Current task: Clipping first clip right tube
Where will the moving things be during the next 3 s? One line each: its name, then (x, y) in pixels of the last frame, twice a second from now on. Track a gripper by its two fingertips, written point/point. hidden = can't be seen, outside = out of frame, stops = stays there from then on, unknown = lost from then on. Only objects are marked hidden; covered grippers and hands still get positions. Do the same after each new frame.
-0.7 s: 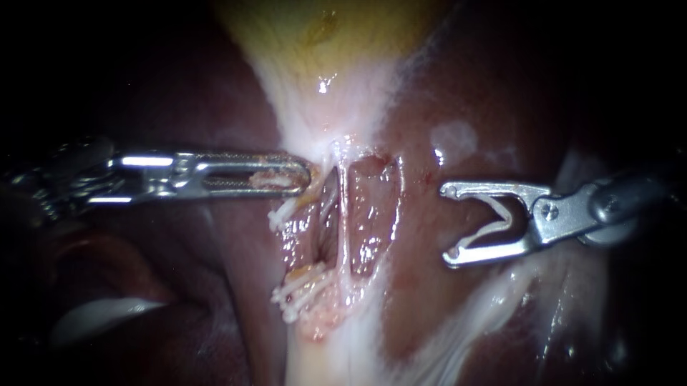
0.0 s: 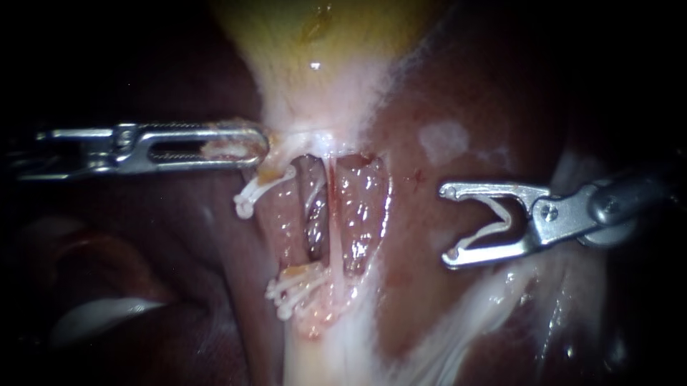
white surgical clip: (481, 223) (434, 230) (391, 233) (359, 237) (342, 252) (339, 269) (337, 261)
right gripper: (440, 190)/(443, 261) (396, 201)/(394, 267) (356, 207)/(352, 268) (326, 212)/(322, 270) (307, 231)/(306, 286) (301, 252)/(305, 303) (302, 256)/(301, 270)

